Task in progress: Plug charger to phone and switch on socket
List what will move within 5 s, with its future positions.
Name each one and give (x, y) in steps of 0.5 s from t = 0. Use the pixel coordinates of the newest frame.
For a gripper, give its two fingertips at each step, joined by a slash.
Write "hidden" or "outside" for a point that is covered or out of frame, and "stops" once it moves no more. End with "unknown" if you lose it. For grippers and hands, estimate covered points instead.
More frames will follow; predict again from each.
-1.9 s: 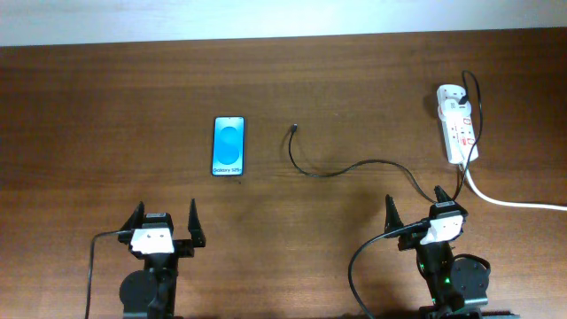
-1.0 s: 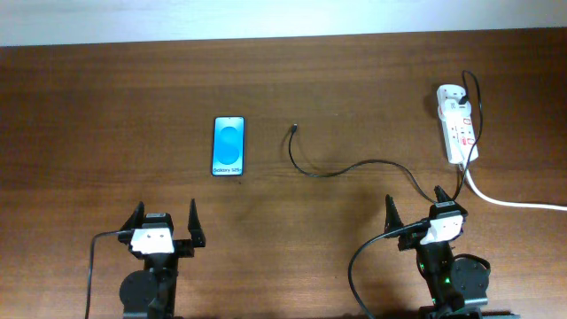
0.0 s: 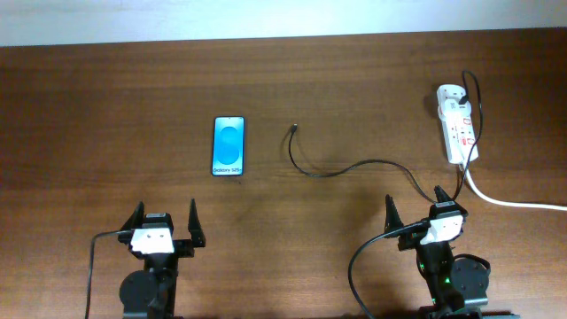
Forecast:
robot's left gripper: (142, 205)/(191, 202) (142, 205)/(191, 202) (142, 205)/(191, 202) (142, 205)/(191, 202) (148, 200)/(197, 200) (152, 173)/(201, 177) (162, 144)/(207, 147) (167, 135)/(211, 138) (189, 110)/(232, 110) (208, 124)/(247, 125) (211, 136)/(249, 138)
robot's right gripper: (389, 196)/(435, 188) (389, 196)/(435, 188) (389, 196)/(435, 188) (396, 194)/(442, 189) (398, 190)/(446, 185) (412, 164)/(467, 158) (403, 159)/(455, 151) (389, 137)/(437, 127) (379, 139)/(423, 131) (378, 140)/(423, 132) (375, 143)/(419, 136)

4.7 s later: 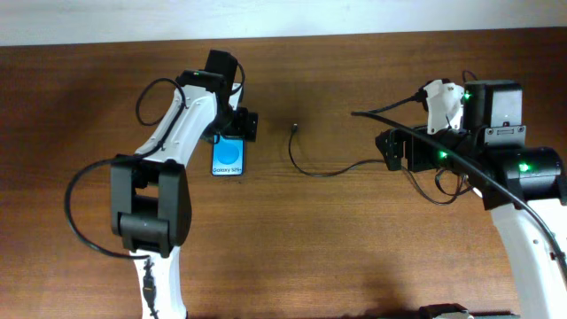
blue-screen Galaxy phone: (229, 145) (229, 145) (229, 145) (229, 145) (229, 145) (227, 133) (225, 117) (223, 104) (222, 102) (222, 109) (222, 111)
robot's left gripper: (214, 134)/(251, 136) (211, 143)/(249, 145) (211, 146)/(248, 147) (216, 146)/(244, 146) (216, 146)/(244, 146) (215, 137)/(244, 138) (211, 95)/(242, 88) (208, 103)/(236, 85) (209, 102)/(236, 85) (208, 112)/(235, 94) (209, 112)/(237, 95)
robot's right gripper: (378, 142)/(423, 134) (375, 144)/(419, 137) (375, 145)/(419, 138) (375, 145)/(419, 138) (375, 145)/(419, 138) (375, 145)/(419, 138) (366, 115)/(406, 117) (317, 95)/(342, 107) (293, 115)/(316, 124) (292, 120)/(323, 127) (294, 120)/(327, 127)

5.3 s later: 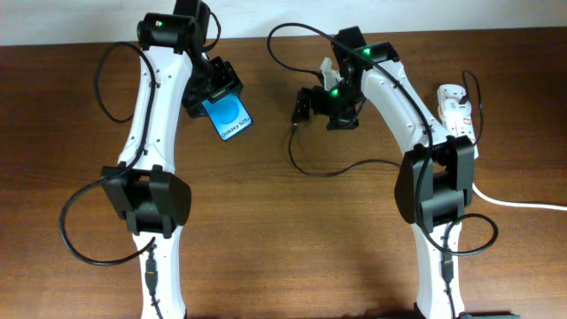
blue-screen Galaxy phone: (222, 111) (227, 108) (223, 104) (213, 101) (202, 99) (197, 98) (198, 101) (211, 111) (221, 107) (231, 103) (246, 96)
robot's left gripper: (209, 112)/(237, 95) (211, 112)/(239, 95) (216, 107)/(243, 88) (199, 103)/(226, 84) (182, 102)/(208, 82) (183, 102)/(208, 81) (184, 106)/(209, 84) (203, 121)/(222, 95) (224, 116)/(238, 86) (237, 114)/(248, 82) (241, 113)/(251, 81)
robot's right gripper: (294, 120)/(327, 127) (294, 120)/(327, 127) (294, 120)/(327, 127) (292, 114)/(325, 120) (292, 117)/(323, 128) (287, 122)/(307, 130) (287, 123)/(308, 130) (278, 108)/(299, 112) (251, 108)/(274, 107) (236, 101)/(255, 100) (248, 101)/(249, 101)

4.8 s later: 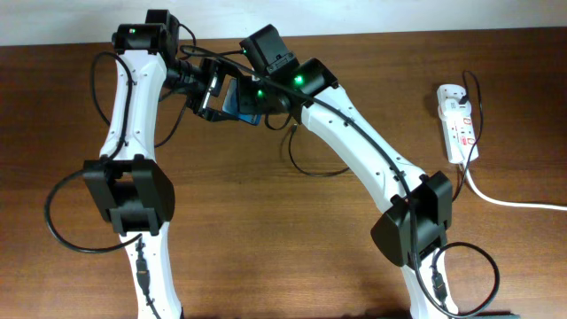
blue-screen Galaxy phone: (237, 100) (259, 91) (281, 81) (303, 72) (281, 64) (266, 62) (268, 57) (271, 55) (263, 58) (248, 64) (243, 72)
robot's left gripper: (239, 115)/(250, 83) (245, 104)/(249, 92) (240, 103)/(261, 76) (254, 87)/(266, 67) (256, 71)/(266, 52) (255, 63)/(263, 40) (270, 52)/(275, 33) (271, 44)/(273, 36) (272, 41)/(273, 39) (248, 40)/(248, 39) (230, 47)/(230, 46)
robot's right gripper: (240, 100)/(253, 100) (262, 96)/(263, 96) (333, 60)/(334, 60) (312, 67)/(312, 68) (293, 59)/(293, 59) (278, 63)/(278, 63) (278, 55)/(278, 55) (278, 59)/(278, 60) (281, 58)/(280, 61) (309, 58)/(315, 67) (308, 119)/(315, 124)

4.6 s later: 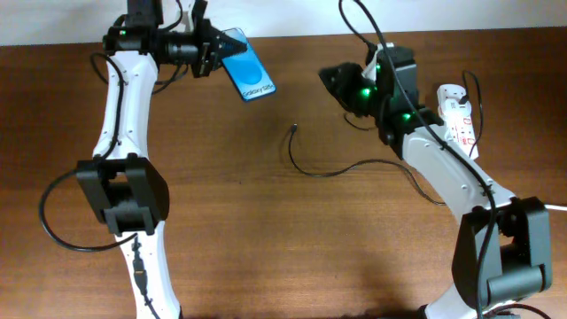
blue-screen Galaxy phone: (245, 65) (242, 74) (238, 84) (235, 93) (235, 93) (236, 92) (239, 90) (241, 90) (239, 88) (237, 87) (234, 86)
black charging cable: (386, 161) (386, 161) (386, 161) (386, 161) (387, 160) (386, 161) (374, 167) (364, 165) (361, 164) stops
robot's left gripper: (244, 49)/(244, 48) (230, 50)/(230, 49) (237, 76)/(237, 75) (237, 76)/(237, 75) (237, 76)/(237, 75) (238, 74)/(238, 73) (245, 72)/(245, 72) (245, 72)/(245, 71) (242, 69)/(242, 68) (242, 68)/(241, 67) (235, 67)/(235, 66)
robot's right gripper: (321, 74)/(328, 81) (303, 122)/(311, 127) (291, 135)/(298, 139) (287, 133)/(293, 137) (290, 133)/(290, 134) (302, 119)/(302, 119) (273, 153)/(273, 153) (259, 146)/(260, 146) (254, 142)/(254, 142) (250, 142)/(250, 142) (250, 144)/(250, 144)

